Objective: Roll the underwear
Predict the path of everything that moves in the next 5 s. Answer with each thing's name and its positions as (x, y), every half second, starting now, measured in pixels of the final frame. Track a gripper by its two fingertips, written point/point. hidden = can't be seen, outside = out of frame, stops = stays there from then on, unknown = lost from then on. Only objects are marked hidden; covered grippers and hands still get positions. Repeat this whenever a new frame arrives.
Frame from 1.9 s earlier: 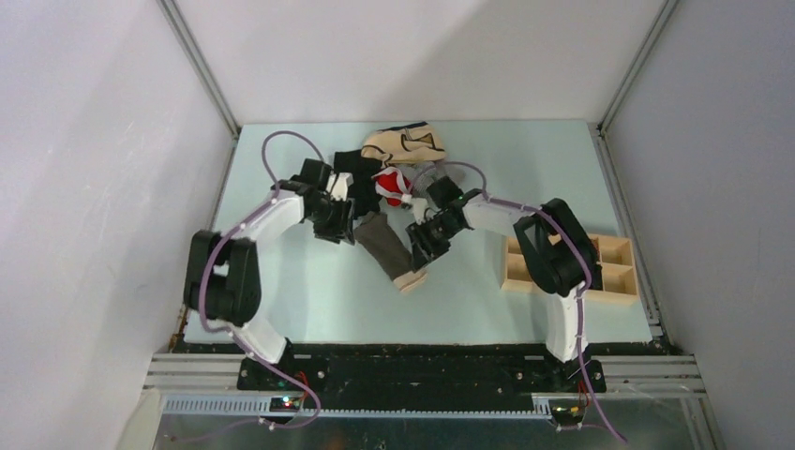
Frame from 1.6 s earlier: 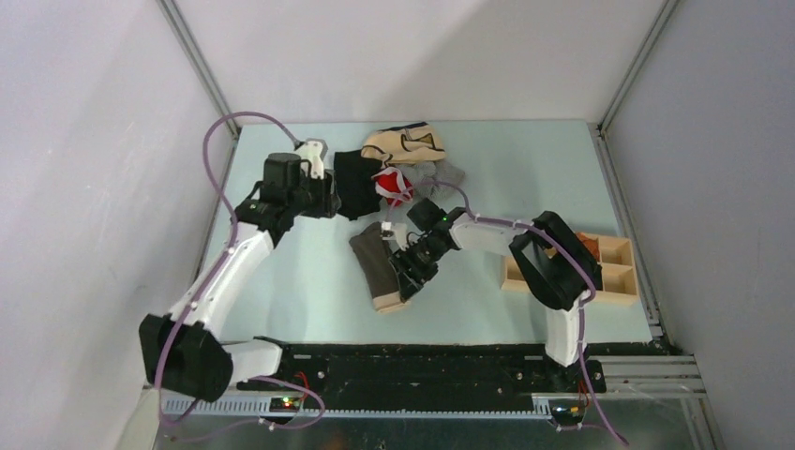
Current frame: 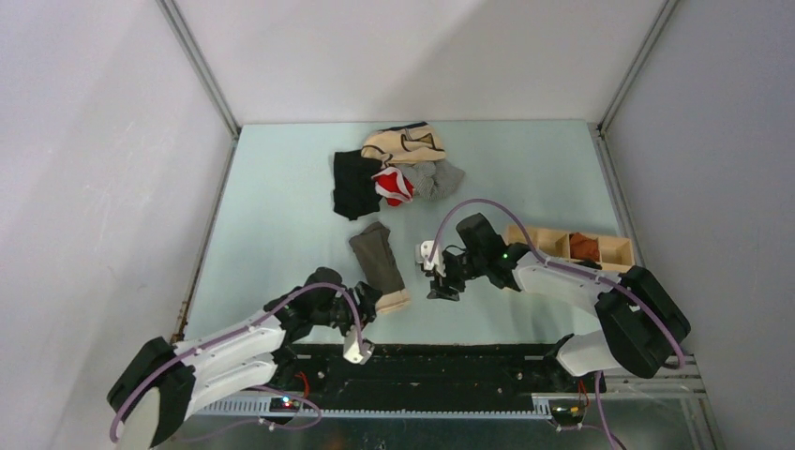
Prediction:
brown underwear with beige waistband: (379, 267) (381, 266) (383, 262) (381, 261) (380, 261) (379, 261) (383, 262) (390, 274) (397, 284) (403, 288) (404, 290)
robot's left gripper: (383, 295)/(371, 310) (392, 303)/(385, 310) (395, 302)/(394, 303) (397, 295)/(396, 297) (396, 292)/(395, 294) (393, 292)/(393, 294) (380, 261)/(380, 289) (361, 255)/(361, 255) (371, 262)/(374, 262) (386, 241)/(391, 241) (348, 186)/(358, 187)
robot's right gripper: (427, 297)/(425, 277) (426, 300)/(424, 281) (420, 311)/(413, 287) (410, 303)/(405, 279) (405, 300)/(401, 280) (402, 287)/(401, 283) (412, 282)/(411, 280) (424, 301)/(423, 299) (430, 311)/(429, 309) (431, 314)/(429, 313) (421, 313)/(420, 312)

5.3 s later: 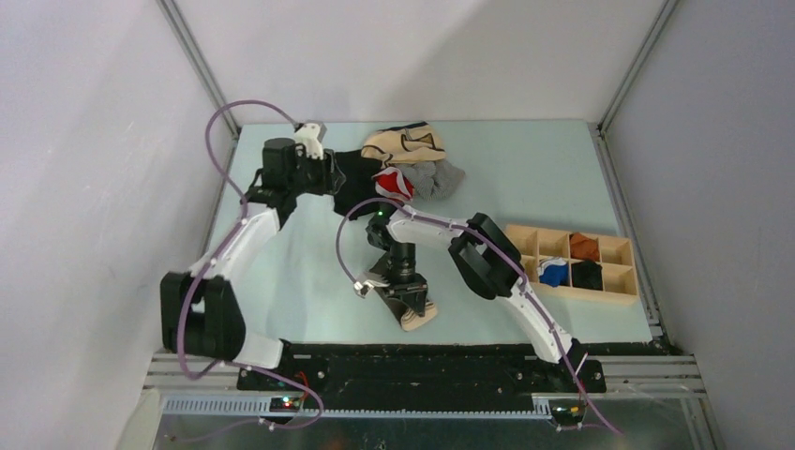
robot's left gripper: (330, 175)/(343, 177) (366, 217)/(375, 240) (395, 316)/(385, 337) (400, 309)/(395, 321) (415, 321)/(415, 321) (407, 292)/(400, 308) (374, 264)/(378, 297) (367, 272)/(381, 293) (364, 278)/(379, 287) (375, 292)/(385, 295) (364, 275)/(375, 278)
robot's right gripper: (421, 316)/(420, 315) (416, 315)/(416, 315) (405, 316)/(406, 315) (399, 315)/(399, 315) (394, 299)/(401, 300) (435, 258)/(440, 255) (440, 295)/(442, 264) (406, 301)/(405, 273) (394, 304)/(392, 277) (389, 310)/(385, 287) (392, 308)/(391, 306)

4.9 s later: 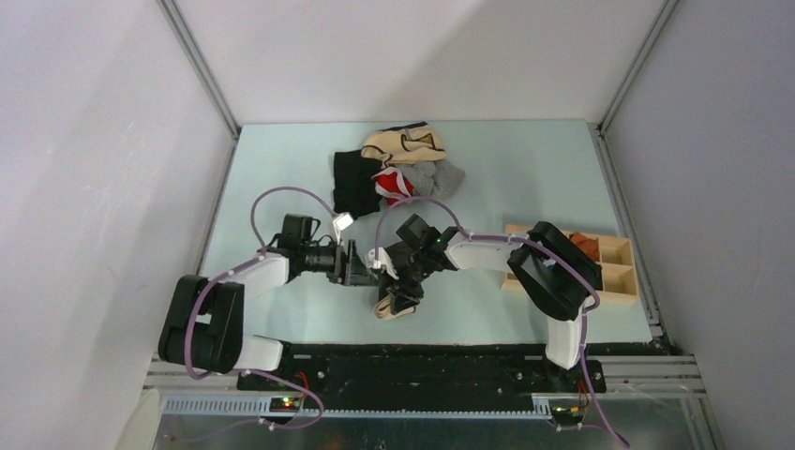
brown underwear with beige waistband: (395, 283) (399, 279) (399, 274) (399, 273) (400, 270) (410, 268) (414, 273) (414, 276) (410, 285) stops
robot's left gripper: (367, 279)/(377, 282) (370, 255)/(380, 278) (388, 302)/(381, 328) (396, 294)/(390, 313) (397, 293)/(396, 294) (409, 287)/(408, 288) (414, 296)/(414, 297) (409, 295)/(409, 296) (400, 293)/(400, 294) (397, 295)/(398, 295) (390, 256)/(398, 270)
robot's right gripper: (392, 312)/(390, 305) (400, 302)/(400, 302) (402, 294)/(402, 294) (402, 291)/(402, 292) (400, 290)/(402, 291) (427, 259)/(442, 259) (436, 309)/(438, 277) (422, 306)/(420, 287) (413, 299)/(413, 297) stops

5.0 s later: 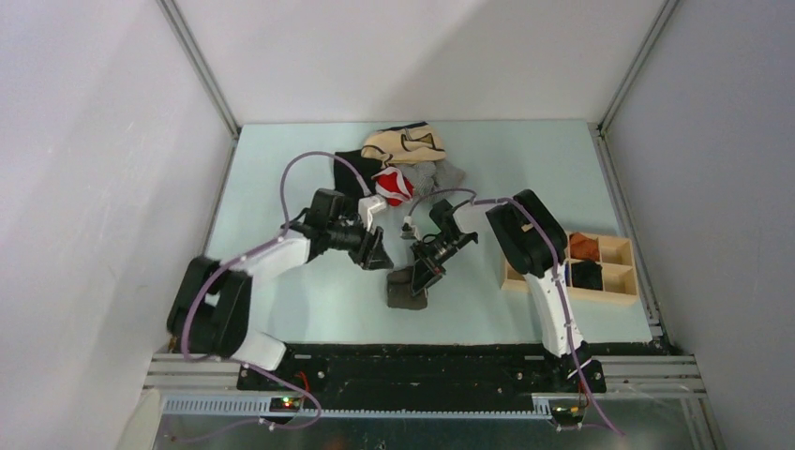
brown underwear with beige waistband: (407, 288) (407, 288) (410, 284) (417, 280) (420, 285) (418, 291) (417, 292) (418, 291) (419, 290) (424, 285) (432, 282)
robot's left gripper: (386, 256)/(394, 266) (402, 282)/(400, 308) (408, 292)/(406, 303) (418, 295)/(417, 299) (421, 296)/(420, 298) (418, 301)/(417, 302) (409, 284)/(411, 292) (402, 243)/(412, 275) (412, 275)/(412, 308) (423, 279)/(420, 297) (432, 279)/(429, 292)
robot's right gripper: (412, 295)/(413, 295) (411, 293)/(412, 293) (411, 292)/(412, 293) (429, 259)/(442, 257) (456, 276)/(465, 248) (428, 313)/(426, 287) (419, 296)/(419, 296) (423, 291)/(423, 291) (423, 290)/(424, 290) (423, 288)/(424, 289) (438, 252)/(450, 260)

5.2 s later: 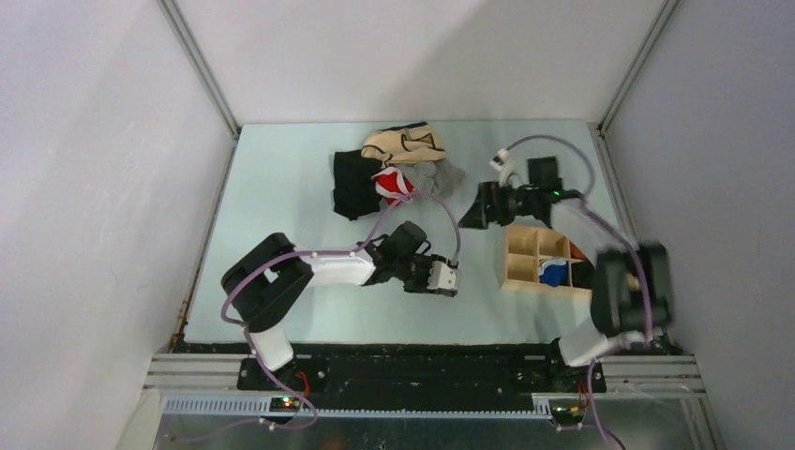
brown underwear with beige waistband: (434, 282) (442, 282) (442, 282) (442, 282) (442, 282) (444, 277) (448, 269) (487, 240) (530, 242) (534, 241) (526, 242)
robot's left gripper: (437, 281)/(435, 293) (447, 283)/(444, 292) (447, 284)/(446, 293) (447, 284)/(446, 292) (447, 283)/(445, 291) (447, 276)/(442, 295) (390, 246)/(398, 260) (375, 225)/(387, 238) (371, 230)/(386, 242) (368, 229)/(384, 242) (364, 227)/(381, 240)
robot's right gripper: (458, 225)/(476, 220) (473, 293)/(481, 265) (452, 307)/(452, 278) (446, 303)/(447, 273) (446, 294)/(446, 270) (445, 279)/(445, 277) (447, 278)/(447, 272) (495, 239)/(497, 232) (538, 243)/(542, 237) (538, 241)/(542, 236) (525, 240)/(529, 235)

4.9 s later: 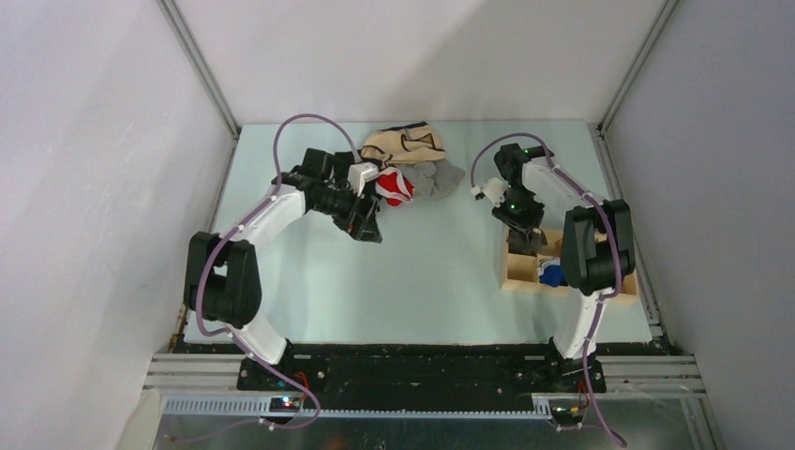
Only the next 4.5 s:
robot's left gripper: (365, 226)/(381, 239) (360, 231)/(377, 245) (354, 233)/(371, 248) (353, 235)/(370, 251) (357, 236)/(373, 253) (358, 236)/(374, 252) (360, 235)/(376, 251) (360, 235)/(376, 251) (360, 236)/(376, 252) (356, 238)/(371, 255)
robot's right gripper: (528, 240)/(532, 235) (522, 248)/(526, 244) (520, 250)/(524, 246) (522, 254)/(526, 249) (517, 252)/(525, 243) (515, 245)/(525, 235) (518, 240)/(530, 230) (522, 247)/(529, 242) stops

